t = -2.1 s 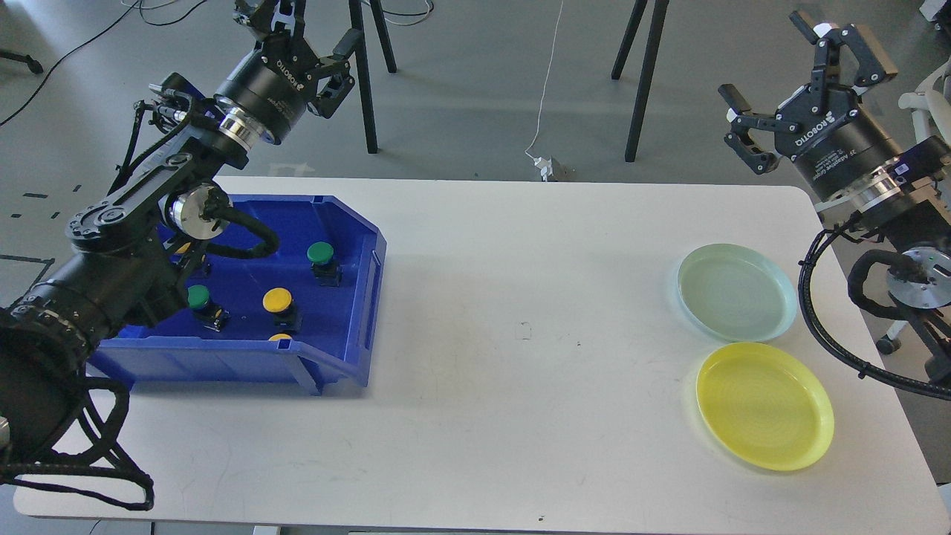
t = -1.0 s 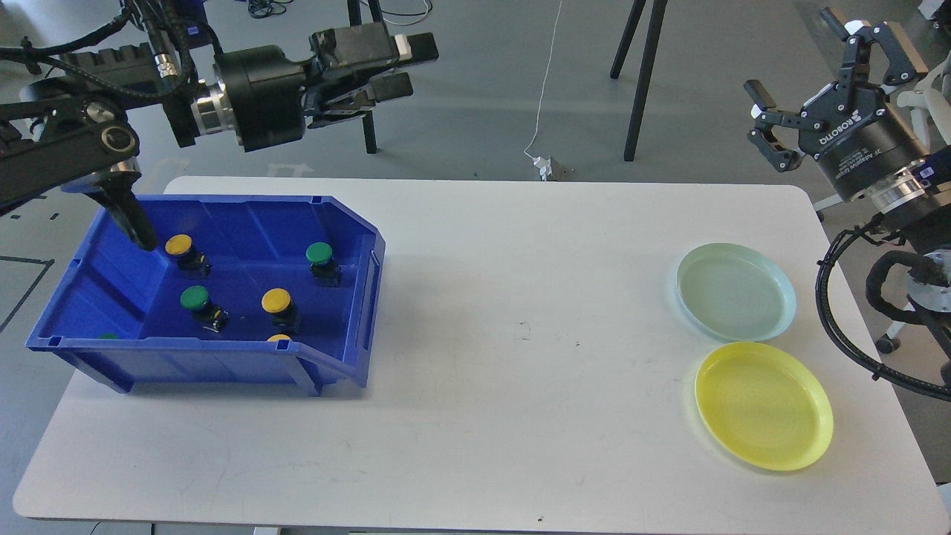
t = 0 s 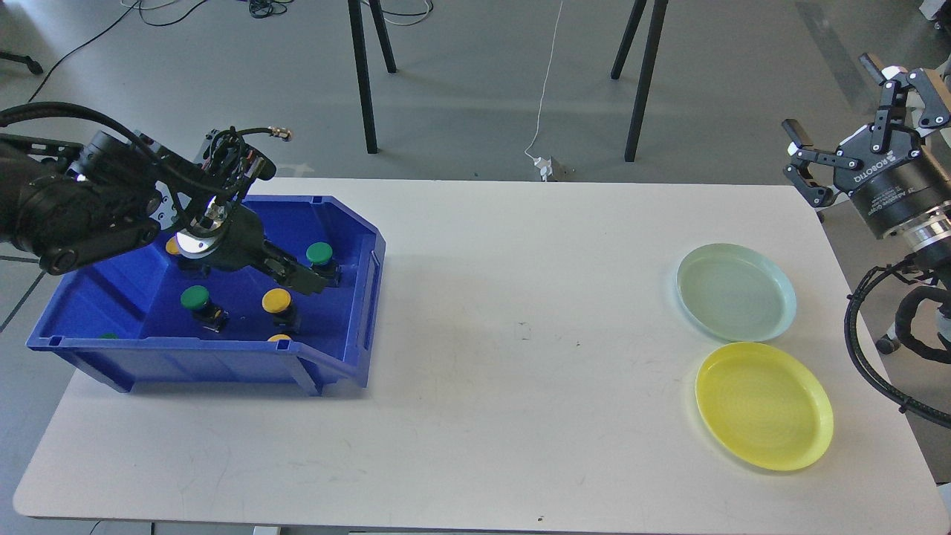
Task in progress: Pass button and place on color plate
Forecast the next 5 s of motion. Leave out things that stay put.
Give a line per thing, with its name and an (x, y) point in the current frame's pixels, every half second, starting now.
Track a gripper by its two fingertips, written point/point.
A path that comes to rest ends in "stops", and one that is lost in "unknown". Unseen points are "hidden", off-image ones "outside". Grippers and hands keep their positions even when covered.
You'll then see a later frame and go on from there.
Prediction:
yellow push button: (281, 309) (281, 309) (281, 309) (278, 311) (312, 227) (574, 176) (595, 194) (602, 201) (602, 202) (618, 216) (706, 290)
robot's left gripper: (310, 286)/(273, 263) (287, 299)/(248, 278) (281, 305)/(255, 292) (271, 299)/(270, 299) (299, 215)/(298, 215) (522, 150)/(522, 151) (577, 192)/(576, 193) (578, 194)/(577, 195) (578, 195)/(577, 197) (583, 175)/(562, 207) (569, 150)/(552, 189)
robot's right gripper: (862, 57)/(790, 117) (857, 68)/(786, 127) (858, 80)/(788, 138) (856, 93)/(788, 149) (851, 105)/(785, 161) (754, 140)/(700, 212) (655, 175)/(620, 249) (639, 164)/(606, 229) (606, 201)/(605, 201) (617, 191)/(617, 191) (713, 274)/(713, 274)

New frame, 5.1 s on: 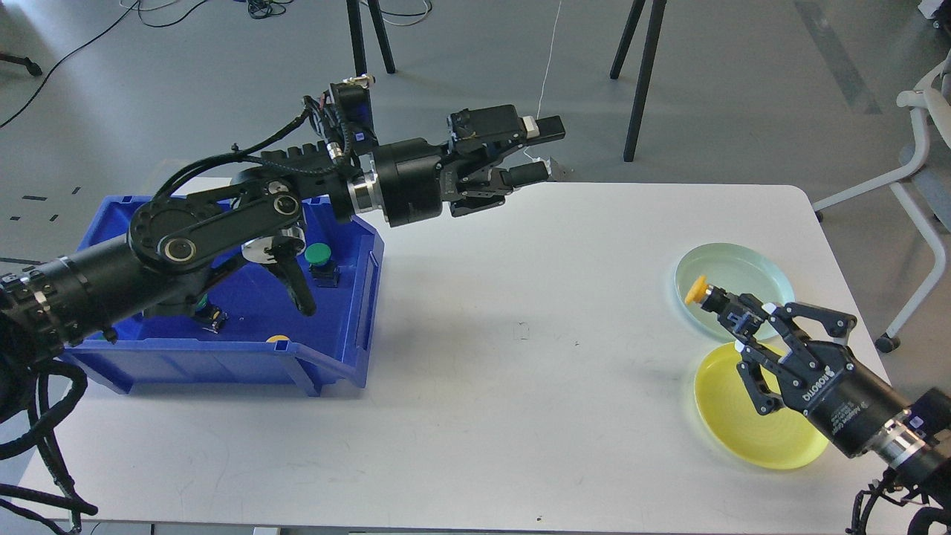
yellow push button: (725, 306) (764, 373) (792, 409) (791, 418) (788, 425) stops
green push button: (205, 308) (205, 308) (205, 308) (205, 308) (205, 308) (205, 308) (205, 308) (214, 288) (242, 229) (353, 175) (465, 177)
robot's left gripper: (536, 118)/(524, 162) (343, 169)/(313, 179) (248, 226)/(208, 222) (196, 281)/(152, 271) (213, 288)/(170, 279) (205, 302)/(162, 296) (210, 312)/(172, 307) (199, 303)/(195, 303) (217, 237)/(214, 238) (398, 157)/(396, 159) (520, 172)/(519, 176)
robot's right gripper: (742, 323)/(742, 323) (787, 386)/(771, 397) (844, 382)/(776, 412) (842, 215)/(762, 253) (832, 138)/(748, 186) (835, 146)/(753, 194) (834, 157)/(753, 204) (835, 160)/(754, 207) (835, 162)/(754, 209) (790, 172)/(732, 234) (693, 142)/(661, 207)

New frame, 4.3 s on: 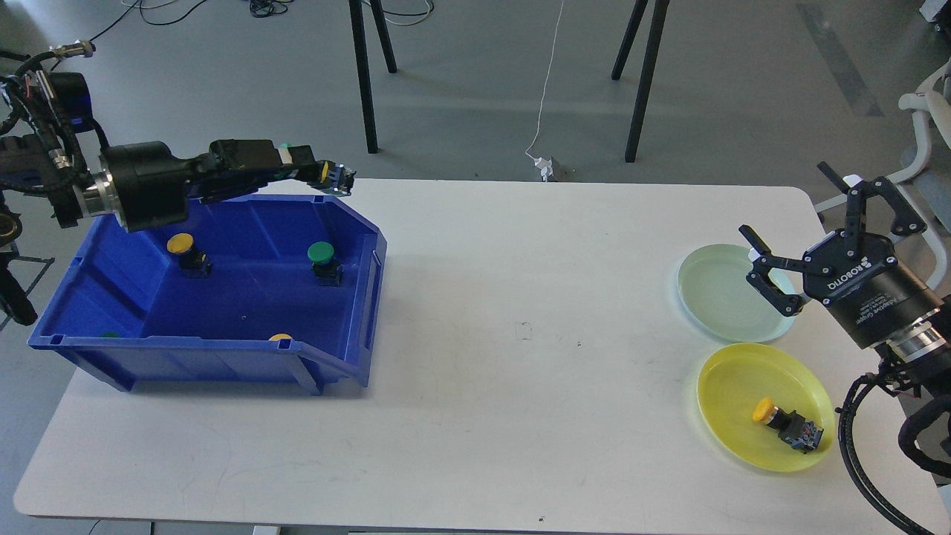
green push button: (318, 174) (430, 176) (535, 178) (533, 174) (532, 170) (531, 157) (532, 149) (549, 154) (652, 179) (770, 265) (747, 287)
robot's left gripper: (294, 168)/(293, 169) (518, 173)/(517, 176) (521, 172)/(520, 175) (517, 166)/(516, 170) (517, 164)/(517, 168) (515, 160)/(514, 164) (514, 147)/(507, 178) (513, 141)/(504, 182) stops
robot's right gripper: (821, 163)/(747, 220) (752, 149)/(708, 214) (608, 163)/(588, 226) (582, 150)/(550, 215) (567, 137)/(533, 197) (550, 137)/(535, 161) (548, 133)/(543, 141) (547, 156)/(543, 162) (699, 181)/(694, 186) (785, 276)/(780, 279) (785, 283)/(730, 309)

